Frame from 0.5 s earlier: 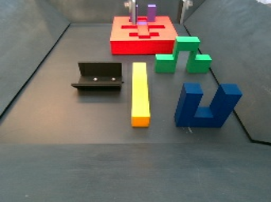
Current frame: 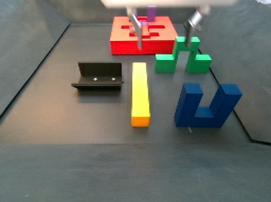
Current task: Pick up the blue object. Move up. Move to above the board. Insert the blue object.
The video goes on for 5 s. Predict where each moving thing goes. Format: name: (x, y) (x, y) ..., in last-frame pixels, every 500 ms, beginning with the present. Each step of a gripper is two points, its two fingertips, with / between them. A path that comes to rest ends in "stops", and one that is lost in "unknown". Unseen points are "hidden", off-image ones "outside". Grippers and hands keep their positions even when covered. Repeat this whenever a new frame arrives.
blue U-shaped block: (207, 106) (207, 106) (207, 106) (207, 106) (207, 106) (206, 106) (203, 104) (204, 103) (207, 103) (220, 65) (234, 26)
gripper: (140, 46)/(184, 46) (155, 72)/(201, 74) (158, 78)/(203, 80) (162, 84)/(206, 86) (162, 94)/(205, 95) (163, 102)/(204, 103) (172, 102)/(190, 102) (174, 101)/(192, 101) (175, 101)/(193, 102) (176, 85)/(196, 85) (193, 21)/(220, 21)

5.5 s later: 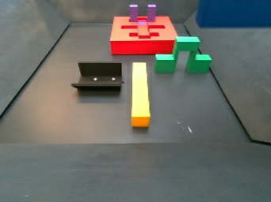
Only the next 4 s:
blue U-shaped block: (239, 6) hidden hidden hidden hidden hidden (141, 4) (143, 19) (144, 19)
gripper: outside outside outside outside outside outside outside (125, 16)/(136, 16) (126, 17)/(137, 17)

